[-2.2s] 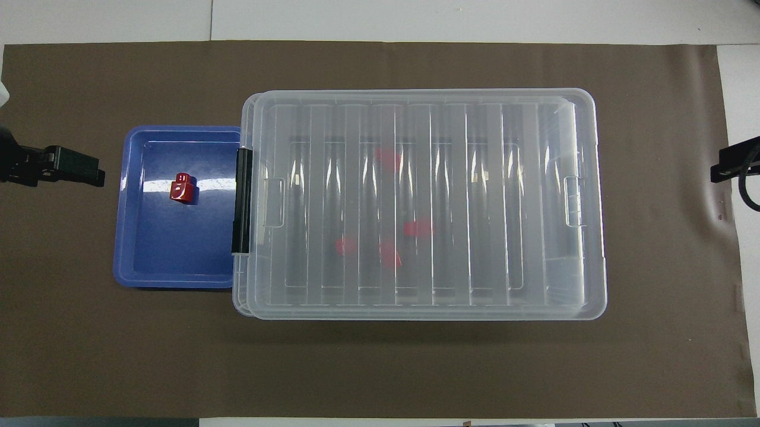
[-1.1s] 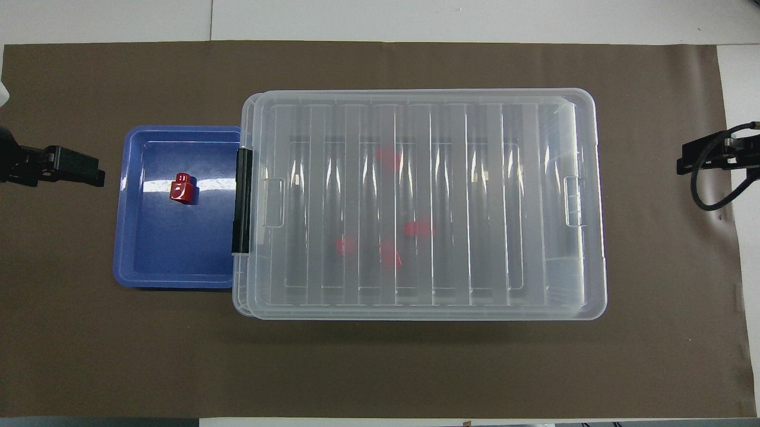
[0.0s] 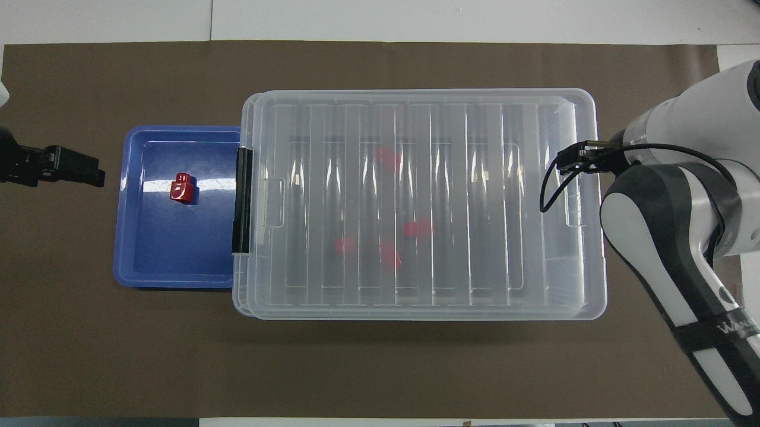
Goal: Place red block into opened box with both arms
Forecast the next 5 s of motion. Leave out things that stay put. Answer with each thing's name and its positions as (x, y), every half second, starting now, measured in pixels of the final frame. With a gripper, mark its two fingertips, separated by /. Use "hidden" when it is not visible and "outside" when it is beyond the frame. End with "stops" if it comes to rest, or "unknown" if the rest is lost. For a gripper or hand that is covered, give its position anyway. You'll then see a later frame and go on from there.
clear ribbed plastic lid: (426, 204) (433, 204) (453, 204) (476, 205) (504, 205) (525, 206) (539, 206) (545, 206) (549, 207) stops
red block: (182, 189) (182, 189) (182, 189) (182, 189) (182, 189) (183, 188) (180, 185) (179, 183) (226, 189) (306, 198) (320, 192)
robot's left gripper: (94, 176)/(32, 178) (96, 173)/(35, 174) (134, 175)/(81, 177) (178, 178)/(133, 178) (198, 188)/(156, 186) (196, 189)/(166, 187) (188, 188)/(174, 187) (168, 184)/(151, 183) (241, 198)/(221, 196) (305, 191)/(287, 190) (322, 185)/(306, 185)
robot's right gripper: (616, 173)/(566, 167) (627, 178)/(578, 175) (655, 179)/(606, 178) (687, 181)/(637, 183) (713, 182)/(664, 187) (733, 182)/(684, 190) (749, 185)/(700, 193) (757, 186)/(708, 196) (758, 186)/(709, 196) outside/(715, 198) outside/(732, 189)

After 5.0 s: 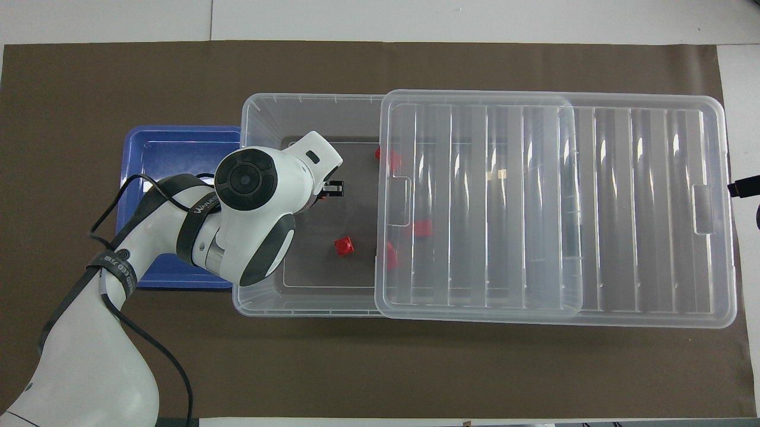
clear ribbed plastic lid: (553, 208) (553, 208) (553, 208) (553, 208) (550, 207) (534, 205) (513, 204) (486, 203) (458, 203) (440, 203) (428, 203)
robot's left gripper: (323, 185)/(307, 185) (328, 183)/(313, 183) (336, 175)/(298, 176) (308, 192)/(256, 193) (224, 181)/(171, 187) (148, 176)/(90, 177) (87, 182)/(26, 180) (78, 183)/(15, 182) (81, 188)/(19, 187) stops
robot's right gripper: outside/(732, 189) outside/(733, 186) outside/(759, 189) (749, 196)/(748, 197) (726, 190)/(726, 190) (709, 186)/(708, 186) (687, 183)/(687, 183) (662, 181)/(662, 181) (633, 180)/(632, 180) (613, 180)/(613, 180) (600, 181)/(599, 181)

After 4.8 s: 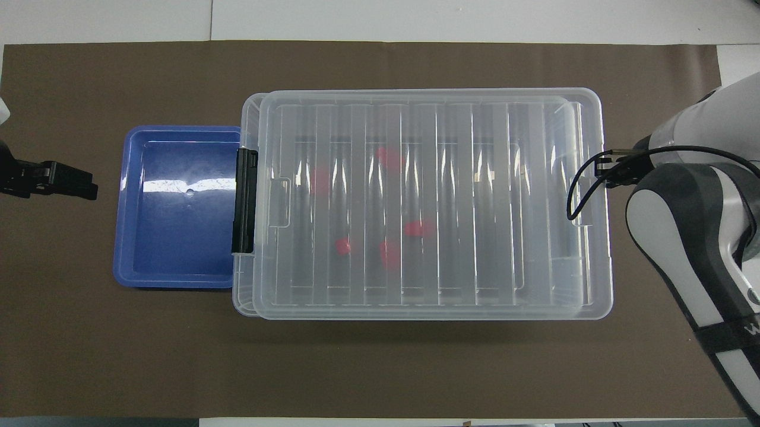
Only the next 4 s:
clear ribbed plastic lid: (432, 203) (421, 204) (415, 204) (409, 205) stops
robot's right gripper: (608, 180)/(607, 180) (598, 182)/(598, 182) (592, 183)/(591, 183) (605, 185)/(604, 185) (622, 186)/(621, 186) (706, 198)/(670, 191) outside/(718, 197) outside/(704, 197) outside/(704, 197)

